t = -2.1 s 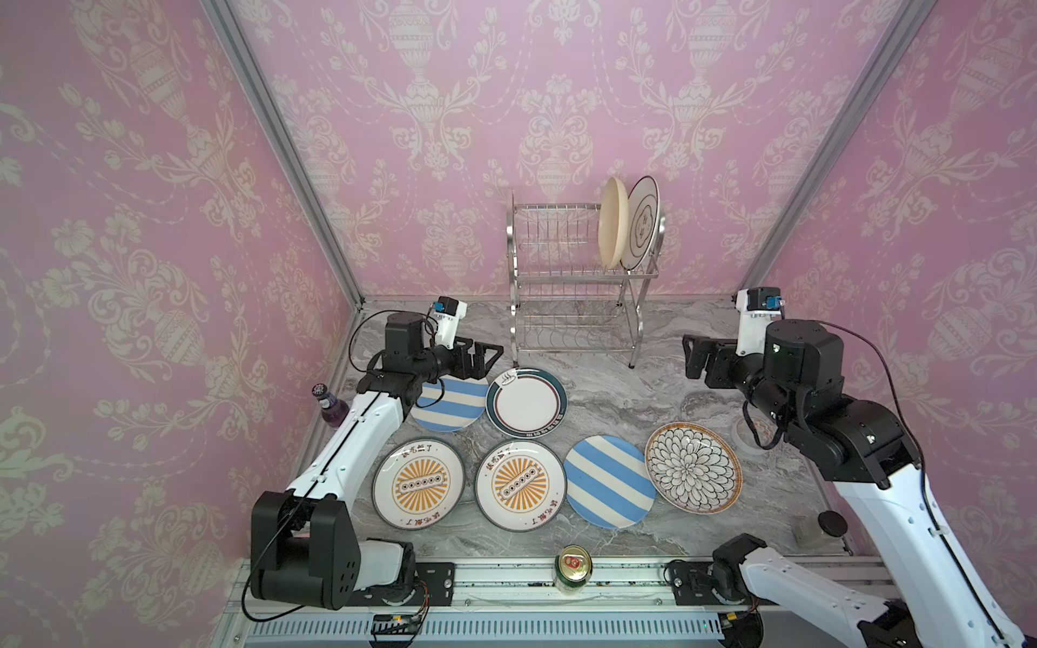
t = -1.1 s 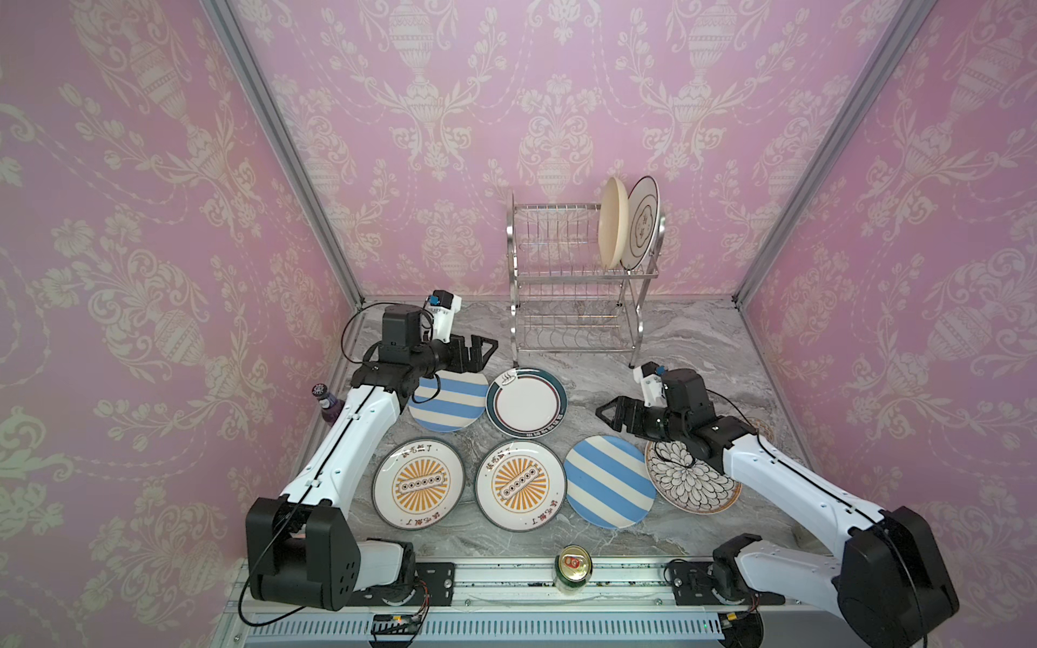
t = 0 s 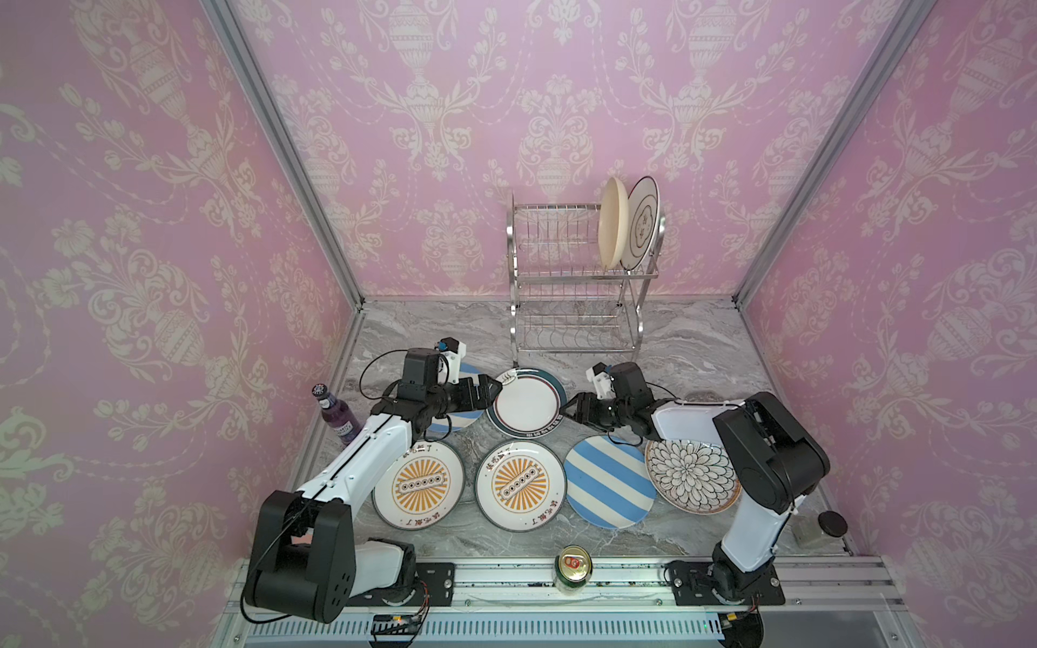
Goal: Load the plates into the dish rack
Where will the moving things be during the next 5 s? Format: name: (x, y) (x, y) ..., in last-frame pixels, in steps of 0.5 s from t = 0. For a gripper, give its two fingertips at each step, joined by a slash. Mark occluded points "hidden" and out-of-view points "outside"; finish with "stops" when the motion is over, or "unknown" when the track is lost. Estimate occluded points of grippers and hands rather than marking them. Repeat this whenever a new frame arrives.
white plate with green and red rim: (527, 402) (527, 402) (527, 402) (527, 402) (531, 401) (541, 400) (560, 405) (600, 417) (622, 421) (632, 424) (642, 421)
robot's left gripper: (469, 390)/(501, 386) (472, 392)/(503, 389) (479, 407)/(511, 404) (486, 402)/(516, 400) (488, 397)/(518, 395) (485, 360)/(517, 362) (480, 329)/(513, 335) (490, 303)/(519, 311) (500, 275)/(527, 289) (518, 285)/(540, 298) (528, 305)/(548, 319)
robot's right gripper: (559, 411)/(574, 417) (555, 408)/(567, 414) (554, 405)/(563, 410) (555, 406)/(560, 409) (559, 406)/(560, 407) (572, 404)/(574, 405) (588, 402)/(590, 403) (641, 421)/(643, 422) (664, 427)/(666, 427) (670, 430)/(672, 431) (680, 424)/(683, 425)

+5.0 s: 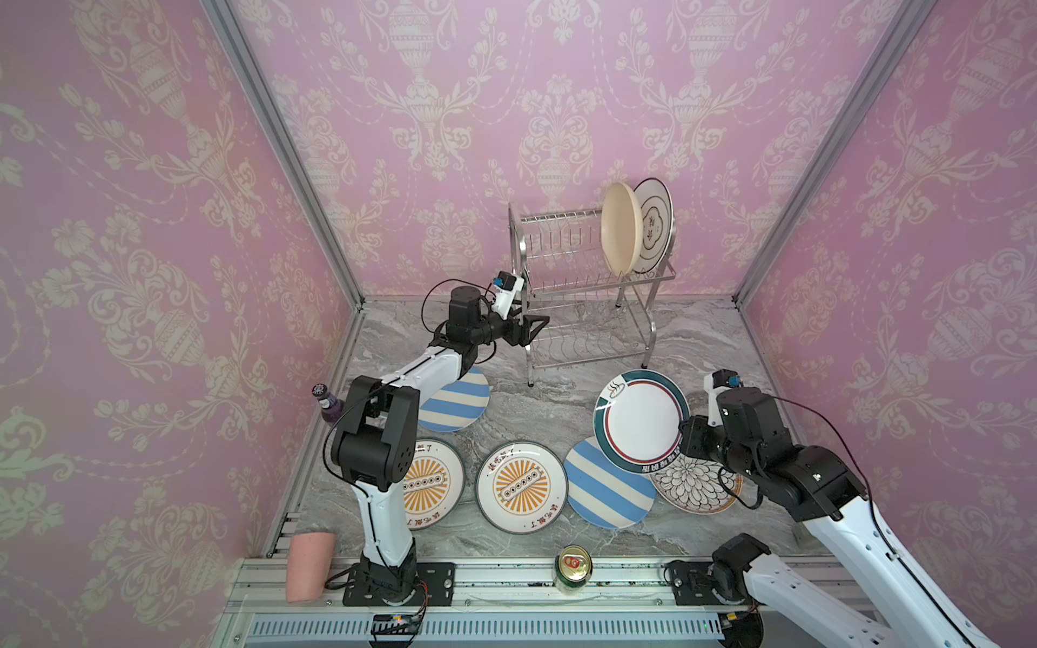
white plate with green and red rim: (642, 421) (653, 361) (630, 278) (618, 243) (607, 216) (605, 220) (609, 217) (614, 226) stops
robot's left gripper: (528, 305)/(548, 319) (514, 312)/(543, 326) (490, 337)/(523, 343) (467, 346)/(502, 348) (457, 353)/(491, 352) (457, 358)/(490, 357) (455, 359)/(488, 357) (456, 358)/(488, 357) (456, 359)/(488, 358) (452, 361)/(484, 359) (443, 361)/(477, 357)
robot's right gripper: (680, 424)/(683, 425) (697, 362)/(700, 362) (665, 256)/(668, 256) (655, 223)/(658, 223) (633, 217)/(636, 217) (625, 220)/(628, 220) (632, 218)/(635, 218) (636, 226)/(638, 226) (634, 231)/(637, 231) (619, 233)/(640, 231) (604, 247)/(642, 241)

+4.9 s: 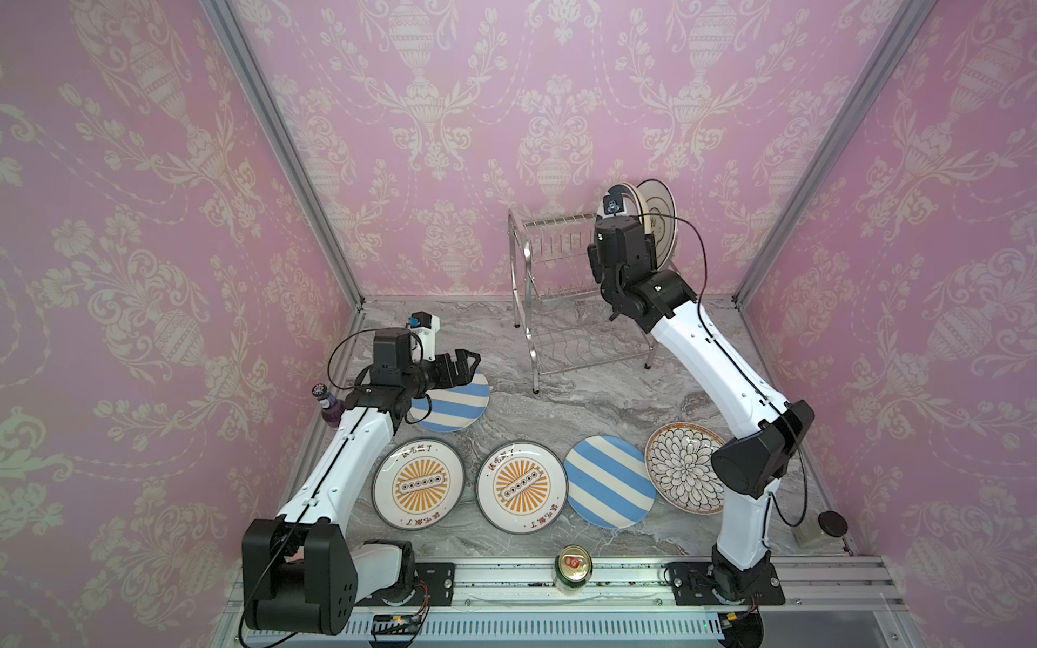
robot's left gripper: (445, 362)/(479, 358) (436, 360)/(472, 354) (427, 367)/(464, 359) (413, 382)/(449, 368) (409, 393)/(445, 379) (408, 389)/(443, 375) stops
robot's right gripper: (607, 245)/(642, 239) (608, 292)/(651, 283) (600, 407)/(632, 402) (559, 424)/(586, 422) (496, 432)/(522, 431) (471, 421)/(496, 423) (468, 415)/(493, 418) (468, 412)/(493, 416) (466, 403)/(490, 408) (463, 399)/(487, 405) (467, 393)/(485, 400)

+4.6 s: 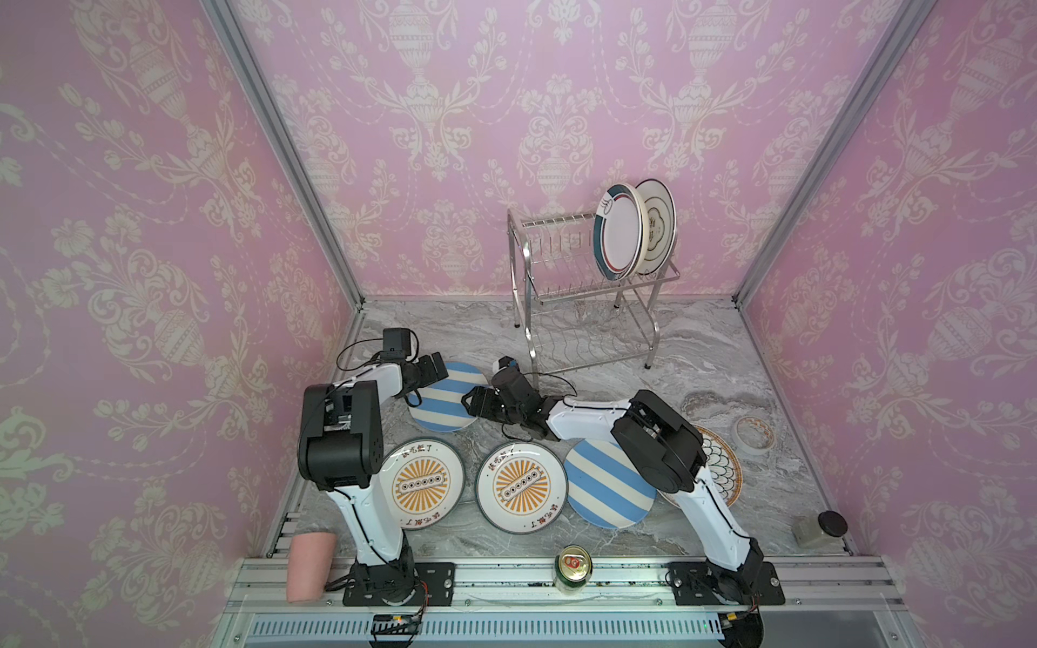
blue and white striped plate: (446, 397) (449, 395) (451, 394) (451, 388) (460, 376) (488, 348) (533, 309) (581, 269) (617, 235) (604, 225) (599, 227)
robot's left gripper: (411, 383)/(443, 368) (413, 382)/(445, 368) (415, 385)/(446, 370) (417, 380)/(447, 364) (412, 364)/(444, 348) (407, 338)/(441, 324) (430, 341)/(465, 329) (451, 340)/(486, 333) (456, 344)/(491, 338) (457, 349)/(491, 346) (456, 353)/(491, 350)
robot's right gripper: (463, 399)/(487, 405) (467, 392)/(485, 399) (472, 392)/(481, 396) (477, 387)/(480, 388) (483, 369)/(485, 369) (501, 351)/(503, 350) (566, 317)/(569, 315) (646, 285)/(648, 284) (635, 237)/(638, 237) (621, 221)/(624, 221) (617, 221)/(620, 221)

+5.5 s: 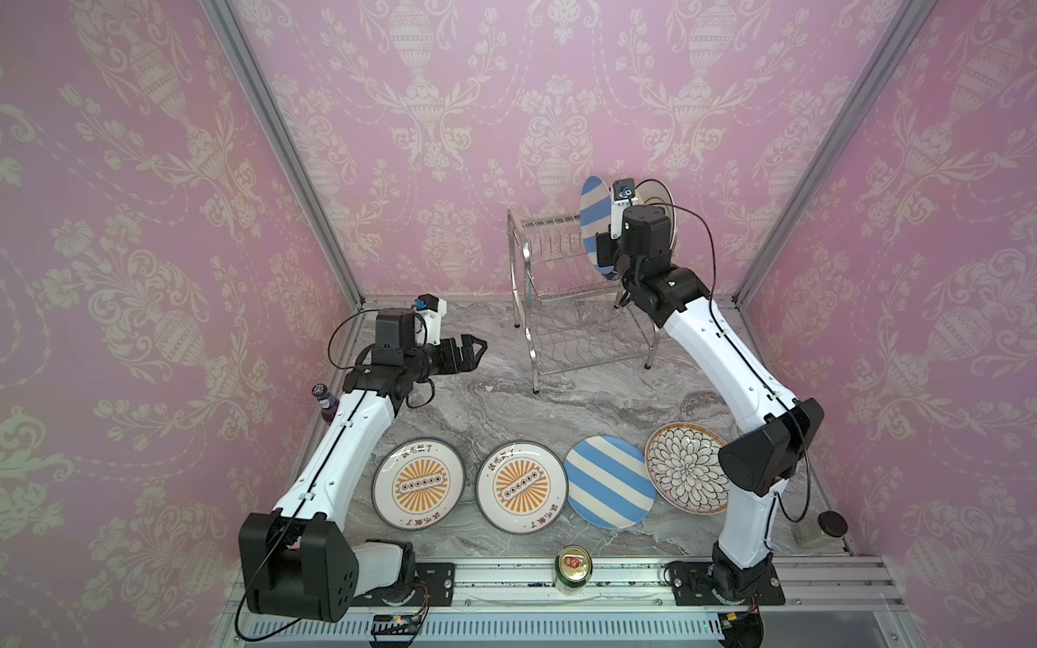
robot's left gripper: (451, 349)/(486, 346) (450, 348)/(485, 345) (450, 348)/(485, 345) (450, 348)/(485, 345) (450, 348)/(485, 345) (449, 347)/(484, 344) (449, 346)/(484, 343) (479, 359)/(512, 362) (518, 384)/(550, 396) (535, 395)/(565, 410) (542, 403)/(571, 419)
robot's right gripper: (616, 222)/(618, 222) (619, 210)/(621, 210) (614, 218)/(617, 218) (615, 218)/(618, 217) (614, 225)/(625, 222) (618, 218)/(643, 212) (632, 221)/(675, 211) (675, 352)/(718, 353) (661, 444)/(696, 457) (653, 429)/(682, 447) (645, 430)/(672, 449)

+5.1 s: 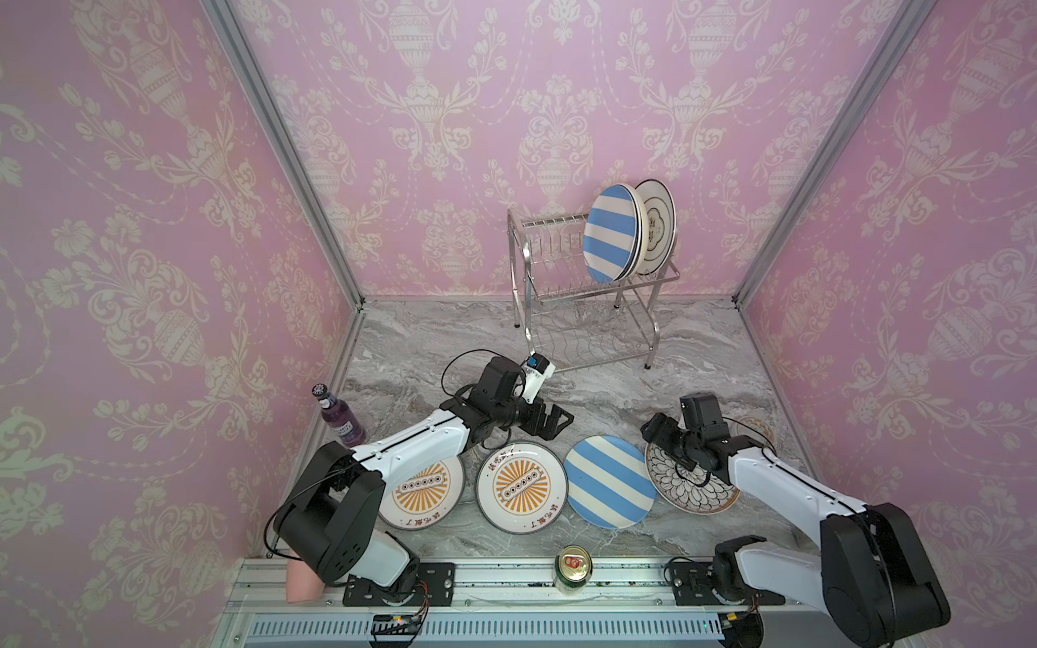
petal-patterned plate with orange rim: (693, 468) (687, 456) (667, 430) (658, 418) (658, 418) (658, 418) (658, 418) (658, 418) (658, 418) (656, 416) (658, 407)
robot's left gripper: (542, 403)/(572, 419) (545, 405)/(574, 421) (547, 408)/(576, 424) (549, 403)/(578, 419) (554, 397)/(583, 413) (554, 395)/(582, 413) (546, 391)/(576, 409) (540, 391)/(570, 408) (537, 391)/(567, 408) (532, 390)/(563, 406) (528, 386)/(560, 402)
robot's right gripper: (643, 429)/(669, 448) (638, 415)/(663, 434) (621, 387)/(644, 404) (620, 380)/(647, 393) (681, 436)/(708, 454) (686, 449)/(707, 468) (688, 438)/(701, 450) (691, 426)/(701, 434) (692, 425)/(698, 430) (690, 426)/(694, 429) (698, 415)/(701, 417)

